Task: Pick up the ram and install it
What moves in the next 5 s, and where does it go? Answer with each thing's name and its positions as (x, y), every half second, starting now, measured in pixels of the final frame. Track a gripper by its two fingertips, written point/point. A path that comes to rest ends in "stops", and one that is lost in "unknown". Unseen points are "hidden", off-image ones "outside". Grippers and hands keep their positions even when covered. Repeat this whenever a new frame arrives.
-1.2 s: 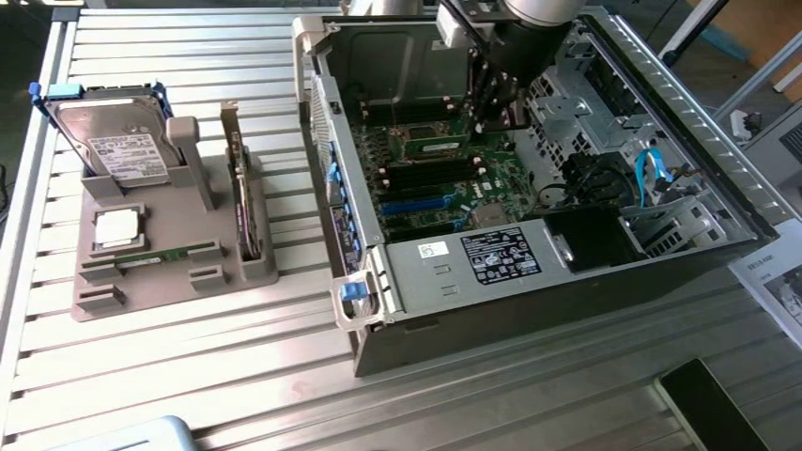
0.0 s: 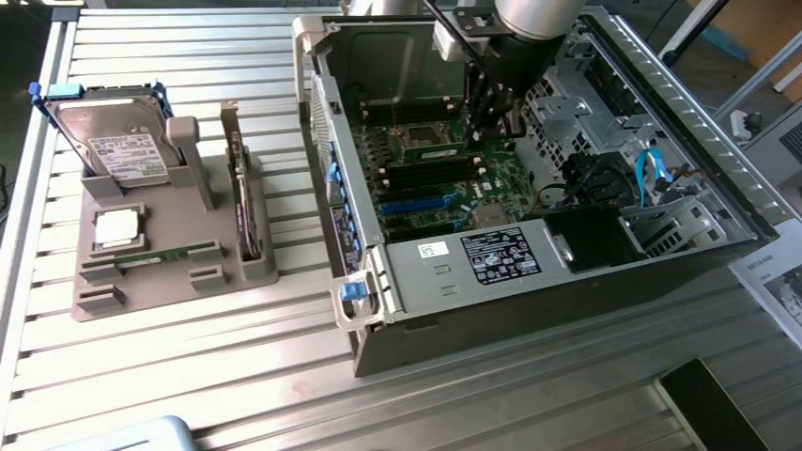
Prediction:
green RAM stick: (444, 152) (442, 154) (440, 157) (438, 160) (436, 163) stops
gripper: (476, 142)/(476, 143) (474, 143)/(475, 144) (470, 148)/(470, 149) (466, 153)/(467, 154) (466, 154)/(466, 156) (465, 156)/(465, 157) (465, 156)/(465, 157) (466, 156)/(466, 157) (467, 156)/(468, 157) (467, 156)/(468, 157) (460, 157)/(460, 158)

